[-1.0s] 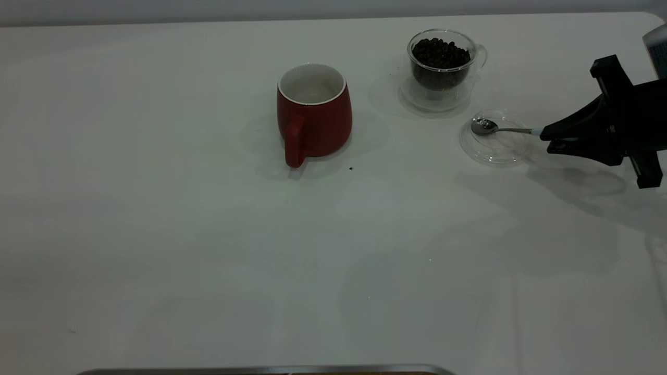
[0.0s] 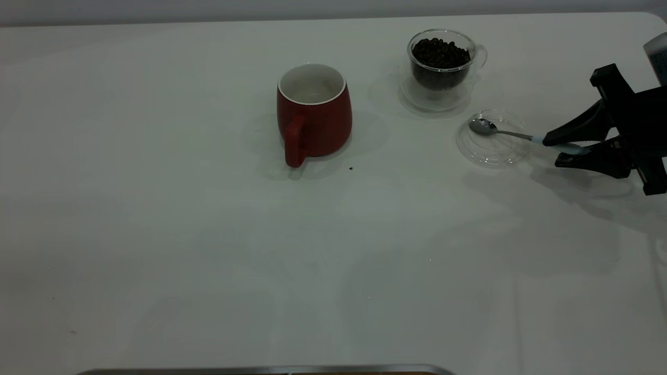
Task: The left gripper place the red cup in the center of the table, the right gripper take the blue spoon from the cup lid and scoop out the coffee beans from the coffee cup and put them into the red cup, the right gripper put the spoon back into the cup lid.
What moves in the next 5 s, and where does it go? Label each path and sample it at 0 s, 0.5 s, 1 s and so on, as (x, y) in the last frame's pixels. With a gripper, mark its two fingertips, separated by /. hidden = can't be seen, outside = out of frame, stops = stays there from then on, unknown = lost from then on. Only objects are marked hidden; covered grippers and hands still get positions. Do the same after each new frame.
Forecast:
robot's right gripper: (596, 138)/(607, 158) (594, 135)/(610, 168) (602, 163)/(623, 196) (622, 110)/(656, 137) outside outside outside outside outside outside outside

